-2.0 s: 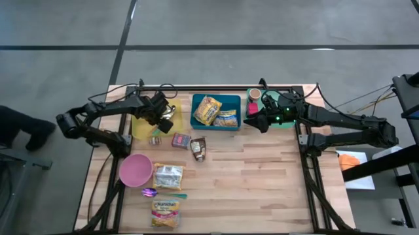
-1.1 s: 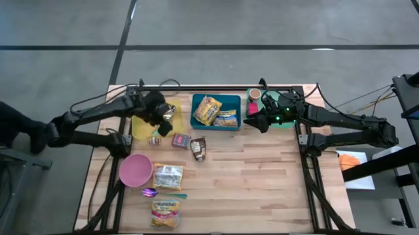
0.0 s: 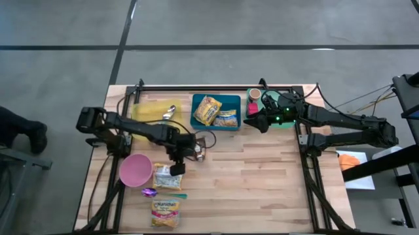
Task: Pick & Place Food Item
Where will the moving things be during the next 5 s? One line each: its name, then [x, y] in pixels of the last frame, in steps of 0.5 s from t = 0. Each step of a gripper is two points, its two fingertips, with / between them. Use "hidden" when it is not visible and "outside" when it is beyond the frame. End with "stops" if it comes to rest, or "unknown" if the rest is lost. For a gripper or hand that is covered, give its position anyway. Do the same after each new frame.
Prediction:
white and yellow noodle packet: [168, 176] [168, 176] [168, 176] [172, 175] [177, 171] [184, 164] [200, 125] [203, 120] [207, 115] stops
robot's left gripper: [182, 162]/[183, 173] [182, 163]/[182, 174] [180, 167]/[180, 175] [180, 172]/[180, 173] [187, 165]/[187, 166] [190, 156]/[190, 157] [200, 112]/[200, 112] [207, 97]/[208, 98] [210, 104]/[210, 105] [209, 107]/[209, 108] [211, 109]/[211, 109]

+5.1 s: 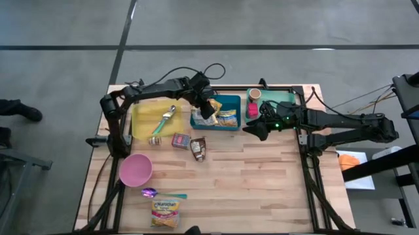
purple spoon with teal handle: [164, 194] [164, 194] [164, 194] [164, 194] [164, 194] [164, 194] [164, 194] [165, 193] [167, 190] [170, 187] [177, 172]
robot's left gripper: [211, 108]/[212, 109] [209, 105]/[214, 111] [200, 111]/[202, 121] [187, 135]/[185, 146] [168, 158]/[165, 167] [162, 179]/[157, 187] [160, 186]/[155, 195] [165, 189]/[162, 197] [163, 192]/[163, 192] [169, 186]/[169, 186] [178, 172]/[178, 172]
robot's right gripper: [242, 129]/[246, 125] [242, 128]/[246, 123] [242, 128]/[246, 123] [242, 130]/[246, 124] [241, 130]/[245, 125] [233, 134]/[235, 129] [242, 125]/[246, 118] [250, 119]/[253, 108] stops

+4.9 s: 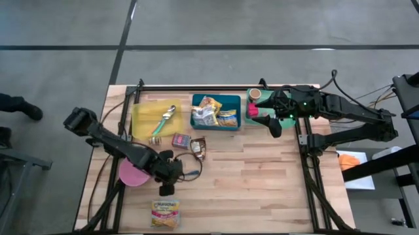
purple spoon with teal handle: [177, 175] [175, 149] [161, 118] [156, 114] [160, 117] [159, 121] [159, 123] [161, 124] stops
robot's left gripper: [177, 175]/[177, 175] [179, 146]/[179, 146] [161, 118]/[161, 118] [155, 114]/[155, 115] [161, 117]/[161, 117] [159, 124]/[159, 124] [159, 124]/[159, 125] [159, 124]/[160, 125] [160, 125]/[161, 127] [158, 122]/[164, 128] [162, 131]/[162, 131]

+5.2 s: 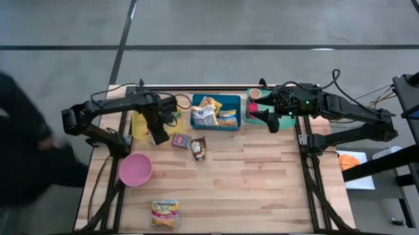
purple spoon with teal handle: [163, 124] [164, 124] [164, 123] [167, 119] stops
silver spoon with green handle: [164, 120] [164, 120] [164, 120] [167, 116] [168, 112] stops
yellow tray: [157, 119] [157, 119] [157, 119] [160, 114] [161, 110] stops
robot's left gripper: [158, 135]/[158, 135] [147, 139]/[147, 139] [147, 138]/[147, 138] [149, 130]/[150, 130] [154, 125]/[156, 128] [153, 132]/[156, 140] [155, 129]/[158, 140] [152, 132]/[155, 142] [151, 128]/[156, 138] [142, 134]/[149, 142] [148, 134]/[155, 142]

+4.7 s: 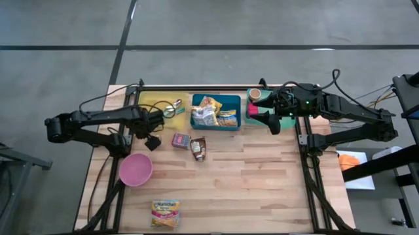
small clear spice jar: hidden hidden hidden hidden hidden hidden hidden hidden [179, 132] [191, 133] [197, 140]
robot's left gripper: [143, 136]/[150, 144] [148, 134]/[156, 142] [150, 138]/[157, 148] [153, 142]/[161, 149] [158, 137]/[168, 142] [162, 136]/[172, 140] [165, 137]/[171, 141] [159, 138]/[164, 143] [181, 141]/[184, 144] [192, 141]/[193, 142] [197, 148]/[195, 151]
robot's right gripper: [250, 116]/[252, 105] [250, 118]/[252, 107] [250, 120]/[252, 109] [250, 120]/[252, 109] [250, 121]/[251, 111] [250, 123]/[251, 112] [250, 124]/[251, 113] [251, 124]/[251, 112] [244, 135]/[243, 120] [225, 144]/[220, 128] [216, 148]/[209, 133]

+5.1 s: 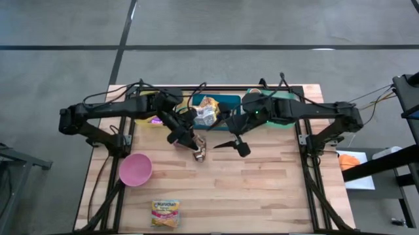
small clear spice jar: [198, 141] [202, 143] [202, 143] [202, 143] [202, 143] [206, 140] [213, 120] [217, 100] [215, 87] [213, 80] [209, 80]
robot's left gripper: [199, 147]/[197, 150] [203, 150]/[201, 153] [203, 151]/[201, 153] [204, 150]/[201, 153] [203, 151]/[200, 153] [206, 147]/[200, 152] [208, 121]/[204, 129] [209, 81]/[207, 93] [206, 70]/[206, 84] [202, 70]/[201, 84] [203, 76]/[200, 92]
robot's right gripper: [214, 148]/[208, 132] [211, 149]/[204, 134] [208, 154]/[200, 140] [205, 155]/[198, 141] [204, 153]/[199, 144] [208, 152]/[203, 143] [214, 126]/[213, 116] [222, 96]/[223, 85] [221, 85]/[224, 74] [212, 84]/[215, 73] [208, 85]/[211, 74]

